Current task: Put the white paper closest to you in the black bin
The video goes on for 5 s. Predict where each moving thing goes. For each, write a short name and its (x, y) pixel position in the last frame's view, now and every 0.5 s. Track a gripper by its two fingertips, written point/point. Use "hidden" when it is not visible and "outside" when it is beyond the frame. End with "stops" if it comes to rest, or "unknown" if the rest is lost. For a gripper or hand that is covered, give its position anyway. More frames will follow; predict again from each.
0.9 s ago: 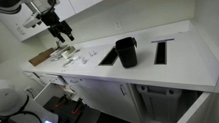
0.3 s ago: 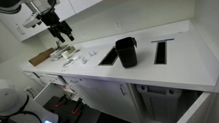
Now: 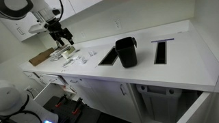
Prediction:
crumpled white paper: (83, 61) (83, 61) (83, 61) (83, 61) (83, 61) (83, 61) (83, 61) (83, 60) (86, 55) (92, 47) (97, 40)
gripper: (73, 44)/(64, 45) (76, 50)/(68, 51) (79, 55)/(72, 56) (81, 58)/(75, 58) (82, 59)/(76, 58) (83, 59)/(77, 58) (86, 61)/(83, 60) (85, 60)/(85, 60) (87, 55)/(87, 55) (94, 47)/(93, 47) (96, 42)/(96, 42)

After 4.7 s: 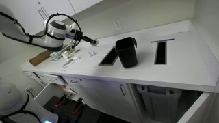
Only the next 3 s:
crumpled white paper: (94, 42) (99, 38) (104, 33) (115, 35) (122, 38) hidden hidden
gripper: (96, 43)/(96, 43) (97, 40)/(96, 40) (106, 33)/(106, 33) (118, 34)/(118, 34) (124, 37)/(124, 37) (125, 36)/(124, 34) (121, 32)/(120, 30)

